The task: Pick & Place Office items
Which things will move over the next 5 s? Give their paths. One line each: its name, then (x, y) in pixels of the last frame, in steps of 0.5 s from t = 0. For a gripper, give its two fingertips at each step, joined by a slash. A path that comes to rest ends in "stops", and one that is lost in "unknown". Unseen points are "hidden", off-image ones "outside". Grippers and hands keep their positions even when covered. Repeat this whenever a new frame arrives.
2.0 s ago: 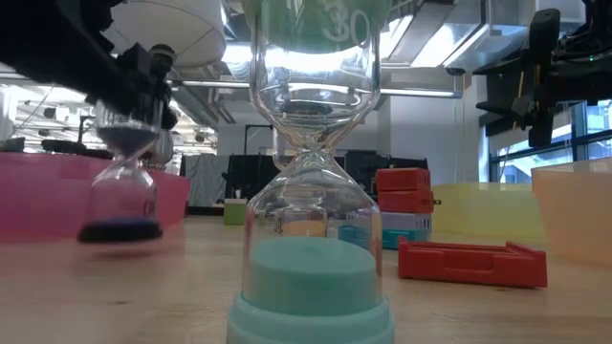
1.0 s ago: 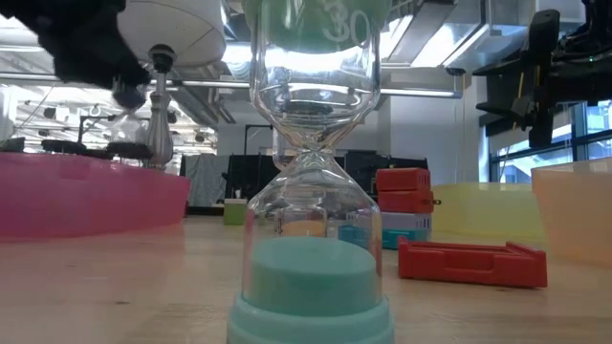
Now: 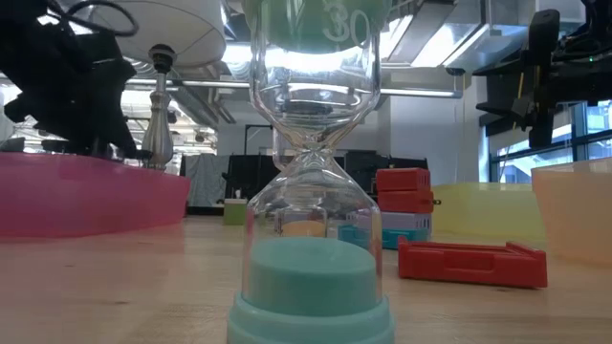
black hourglass with dark sand: (103, 176) (114, 183) (120, 184) (125, 185) stops
robot's left gripper: (114, 154)/(134, 152) (119, 163)/(143, 163) (127, 164)/(150, 164) (124, 153)/(155, 153) (142, 91)/(167, 92) (220, 68)/(234, 47) (310, 40)/outside (337, 54)/outside (323, 105)/(357, 60) (310, 130)/(341, 91) (306, 161)/(335, 135)

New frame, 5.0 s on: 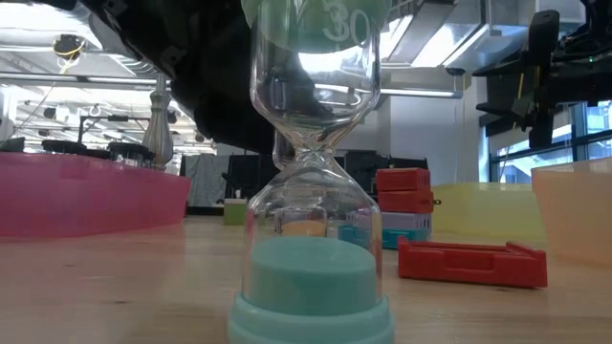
black hourglass with orange sand: (303, 187) (295, 170) (280, 88) (149, 71) (50, 92) (28, 147) (35, 176) (41, 180) stops
robot's left gripper: (307, 160)/(336, 135) (311, 153)/(329, 137) (290, 72)/(311, 43) (168, 52)/(177, 28) (62, 76)/(74, 67) (41, 132)/(63, 133) (46, 154)/(68, 154) (39, 155)/(66, 156) (56, 103)/(82, 100) (133, 47)/(154, 23) outside

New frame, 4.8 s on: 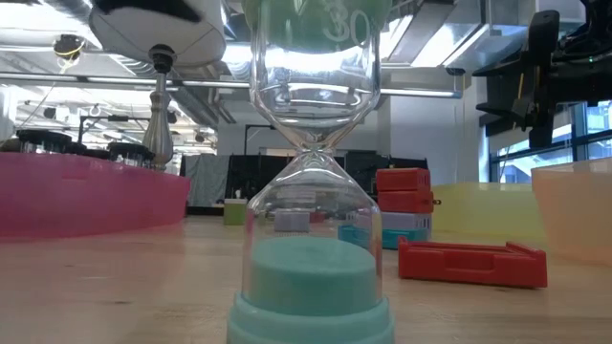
mint green hourglass: (313, 164) (313, 164) (313, 164) (313, 164) (313, 164) (318, 159) (308, 204) (299, 250) stops
robot's left gripper: (206, 20)/outside outside outside outside outside (342, 61)/outside (352, 110)/outside (349, 104)/outside (287, 137)/(401, 55) (288, 194)/(417, 135) (275, 218)/(403, 170)

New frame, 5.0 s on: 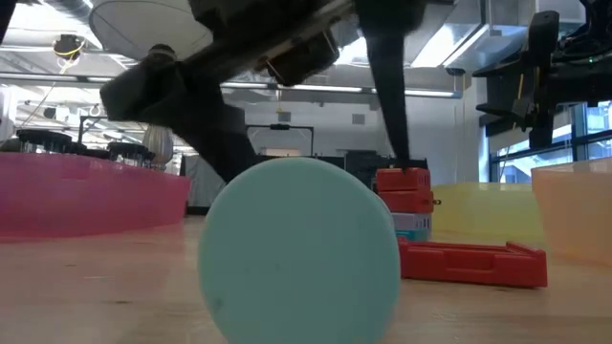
mint green hourglass: (299, 250) (299, 250) (293, 248) (295, 206) (297, 164) (299, 122) (329, 155) (353, 183) (358, 189) (362, 199) (367, 210)
robot's left gripper: (275, 218)/(403, 170) (287, 264)/(415, 224) (300, 282)/(392, 261) (327, 201)/(386, 178) (320, 50)/(351, 44) (299, 110)/(326, 106) (335, 146)/(362, 144) (356, 169)/(382, 166) (361, 171)/(392, 167) (352, 164)/(388, 161) (372, 148)/(414, 132)

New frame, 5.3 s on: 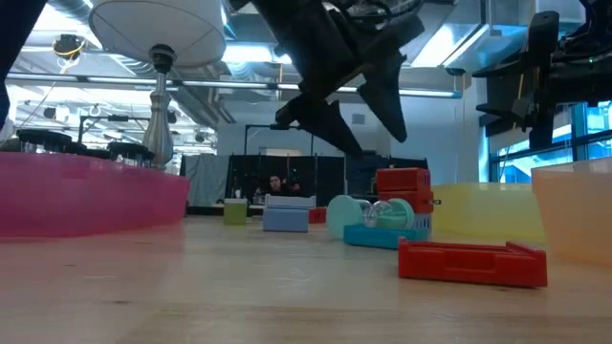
mint green hourglass: (370, 216) (370, 216) (370, 216) (369, 216) (372, 215) (427, 162) (496, 72) (518, 34) (499, 18) (469, 32) (442, 55)
robot's left gripper: (362, 155)/(403, 139) (355, 180)/(392, 165) (360, 211)/(394, 205) (353, 221)/(382, 220) (355, 222)/(374, 221) (398, 175)/(419, 171) (484, 79)/(510, 64) (506, 44)/(536, 22) (486, 30)/(514, 9) (444, 50)/(464, 39) (414, 76)/(435, 66)

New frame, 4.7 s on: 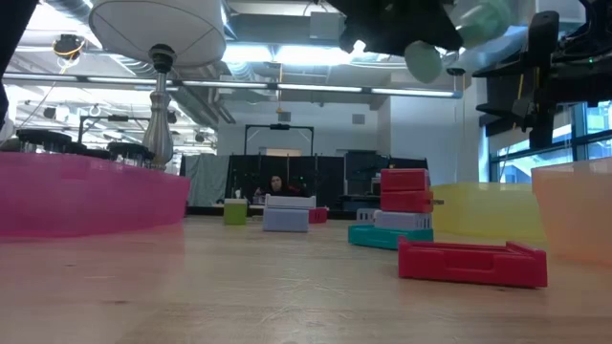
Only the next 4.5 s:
mint green hourglass: (457, 40) (432, 65) (417, 80) (442, 54) (451, 40) (452, 43) (459, 36) (460, 38) stops
robot's left gripper: (438, 53)/(457, 43) (397, 84)/(417, 77) (394, 97)/(412, 90) (432, 66)/(454, 41) (440, 55)/(463, 27) (439, 56)/(462, 30) (443, 54)/(465, 29) (443, 54)/(465, 29) (444, 52)/(467, 25) (422, 36)/(451, 7)
robot's right gripper: (473, 76)/(477, 107) (474, 70)/(473, 106) (480, 42)/(472, 82) (495, 9)/(481, 51) outside/(468, 25) (488, 17)/(452, 59) outside/(452, 45) (480, 9)/(455, 43) (478, 10)/(456, 42) (468, 13)/(451, 42)

